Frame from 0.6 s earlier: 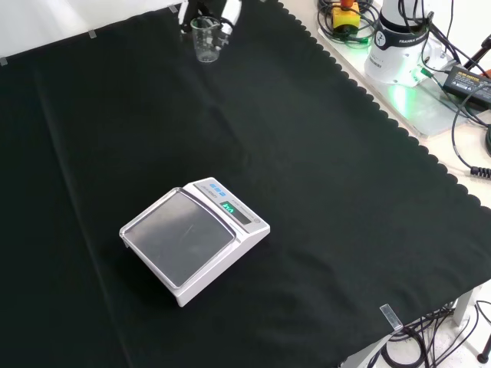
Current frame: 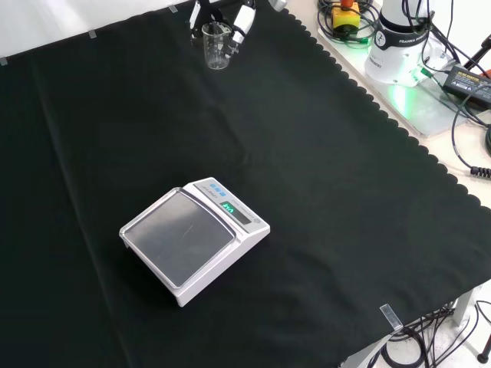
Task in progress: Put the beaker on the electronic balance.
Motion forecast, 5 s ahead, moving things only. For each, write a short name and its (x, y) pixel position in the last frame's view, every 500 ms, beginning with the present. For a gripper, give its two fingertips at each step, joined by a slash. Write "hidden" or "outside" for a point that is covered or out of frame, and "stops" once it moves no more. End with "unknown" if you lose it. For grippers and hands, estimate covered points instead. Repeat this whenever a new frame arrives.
clear glass beaker: (217, 45) (217, 66) (216, 87) (203, 131) (189, 175) (185, 200) (184, 206) (184, 213) stops
robot gripper: (196, 44)/(229, 52) (194, 64)/(231, 74) (193, 85)/(232, 96) (179, 133)/(220, 140) (166, 180)/(208, 184) (163, 206)/(203, 209) (163, 212)/(201, 215) (163, 217)/(199, 221) (165, 218)/(201, 222) (168, 218)/(204, 221) (125, 216)/(206, 219)

